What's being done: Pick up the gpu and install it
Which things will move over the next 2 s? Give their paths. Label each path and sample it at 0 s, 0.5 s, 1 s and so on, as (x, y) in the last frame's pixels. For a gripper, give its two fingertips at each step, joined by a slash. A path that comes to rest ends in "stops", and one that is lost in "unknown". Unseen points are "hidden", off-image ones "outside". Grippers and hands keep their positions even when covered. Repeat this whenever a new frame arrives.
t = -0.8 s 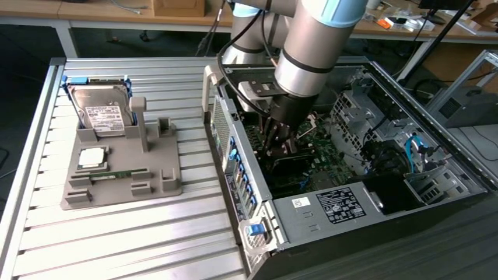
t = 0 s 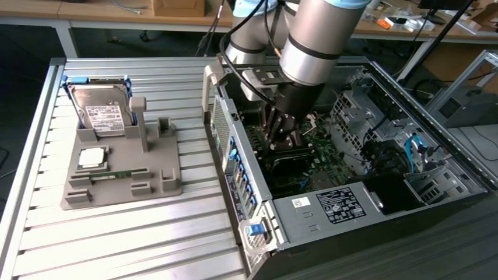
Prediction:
gripper: (268, 152)/(268, 152) (277, 151)/(277, 151) (289, 149)/(289, 149) (298, 148)/(298, 148) (305, 147)/(305, 147)

